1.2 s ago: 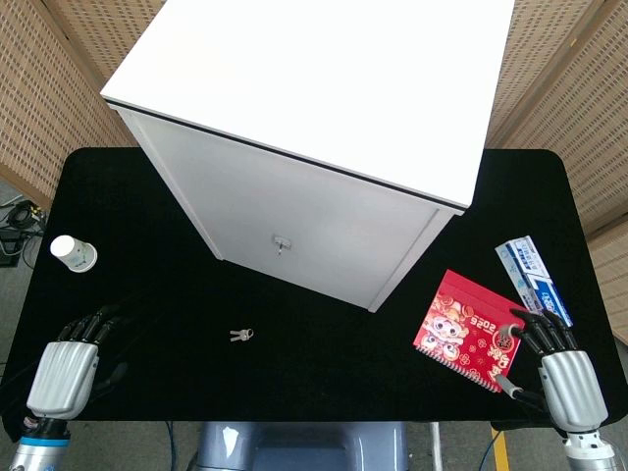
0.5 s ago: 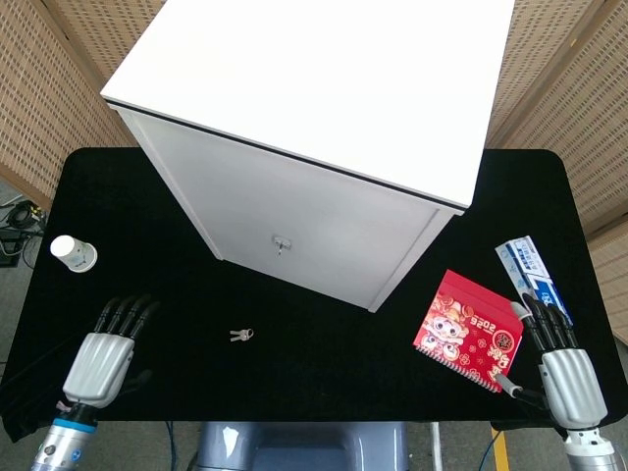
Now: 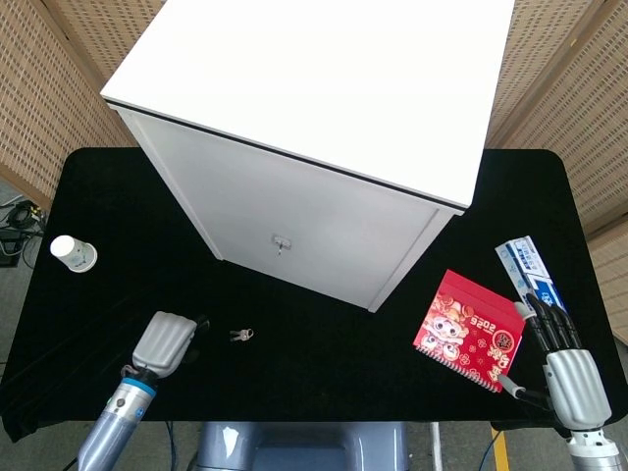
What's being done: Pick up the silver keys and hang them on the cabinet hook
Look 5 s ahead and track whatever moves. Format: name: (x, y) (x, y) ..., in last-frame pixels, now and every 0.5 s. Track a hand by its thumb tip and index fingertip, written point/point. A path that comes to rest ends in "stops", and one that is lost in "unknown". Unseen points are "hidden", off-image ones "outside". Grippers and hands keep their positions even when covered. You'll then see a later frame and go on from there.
left robot hand: (195, 354)/(207, 325) (230, 345)/(240, 332) (242, 345)/(251, 335) (244, 343)/(252, 334) (244, 342)/(250, 335) (242, 341)/(248, 334) (241, 339)/(245, 333) (241, 339)/(245, 333) (241, 337)/(245, 331) (239, 330)/(244, 324) (235, 310)/(248, 297)
right robot hand: (500, 378)/(516, 303) (503, 376)/(522, 302) (504, 374)/(524, 299) stops

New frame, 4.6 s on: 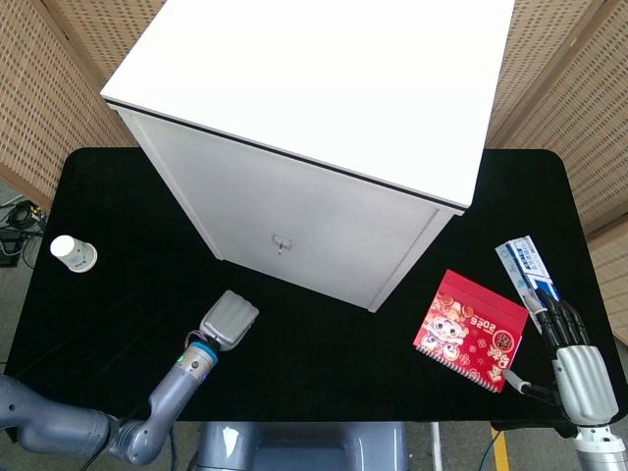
left robot hand: (237, 328)/(243, 322) (234, 305)/(249, 290) (253, 288)/(267, 274) (267, 273)/(280, 259) (274, 266)/(287, 252) (278, 263)/(289, 251) (279, 262)/(291, 250) (278, 262)/(289, 250) (273, 259)/(284, 246) (269, 255)/(279, 241) (267, 256)/(278, 238)

